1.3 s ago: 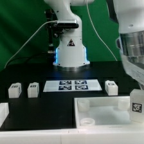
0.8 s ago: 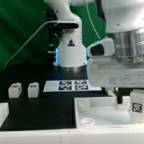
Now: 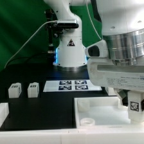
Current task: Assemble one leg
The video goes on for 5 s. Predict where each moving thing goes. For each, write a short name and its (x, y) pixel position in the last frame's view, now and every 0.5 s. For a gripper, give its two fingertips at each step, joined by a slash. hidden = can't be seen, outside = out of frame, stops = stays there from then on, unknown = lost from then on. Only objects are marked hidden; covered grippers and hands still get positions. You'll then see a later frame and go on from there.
white table leg with tag: (136, 107) (138, 107) (139, 108) (141, 108) stops
gripper: (130, 106)/(142, 108) (136, 106)/(141, 111) (139, 106)/(140, 112) (139, 102)/outside (125, 108)/outside (131, 109)/outside (135, 107)/outside (142, 106)/outside outside/(143, 112) (139, 101)/outside (129, 105)/outside

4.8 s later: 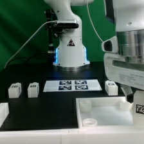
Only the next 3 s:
gripper: (133, 103)/outside (127, 106)/outside (136, 106)/outside (140, 105)/(143, 110) (139, 104)/(138, 109) (140, 102)/(139, 113) outside

